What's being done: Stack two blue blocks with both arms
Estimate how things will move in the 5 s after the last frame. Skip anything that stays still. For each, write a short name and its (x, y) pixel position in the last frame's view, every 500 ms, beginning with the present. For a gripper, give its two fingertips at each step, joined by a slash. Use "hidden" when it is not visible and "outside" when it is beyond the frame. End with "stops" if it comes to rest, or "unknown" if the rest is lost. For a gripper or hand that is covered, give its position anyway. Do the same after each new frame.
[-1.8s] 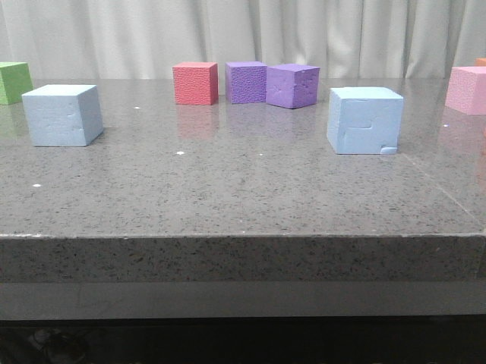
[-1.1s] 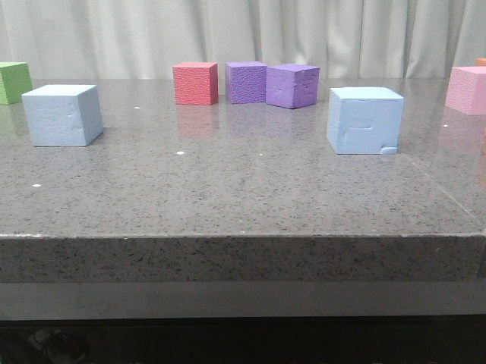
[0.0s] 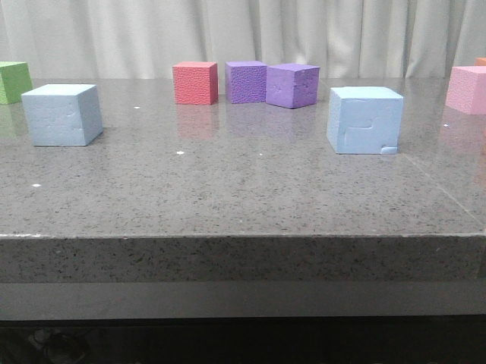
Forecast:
light blue block with chipped corner: (365, 120) (365, 120) (365, 120) (365, 120) (365, 120) (365, 120) (301, 79) (247, 100) (227, 119) stops
robot's right gripper: outside outside outside outside (342, 41)/(400, 45) (325, 112)/(378, 113) (280, 66)/(325, 71) (201, 99)/(245, 102) (192, 81)/(248, 87) outside outside

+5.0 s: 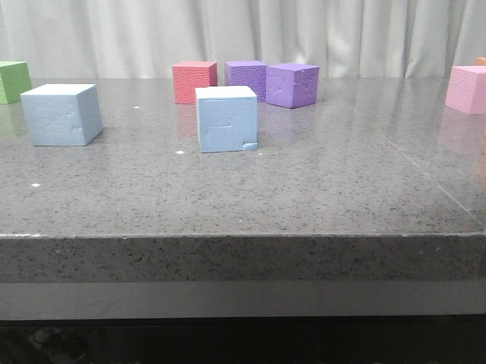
light blue block: (62, 115) (62, 115) (62, 115) (62, 115) (62, 115) (66, 106) (84, 65) (155, 45) (219, 37) (220, 57) (221, 64)
robot's left gripper: outside outside outside outside outside/(54, 11) (22, 72)/(78, 73) (49, 25)/(88, 29) outside outside outside/(221, 6) outside/(223, 6)

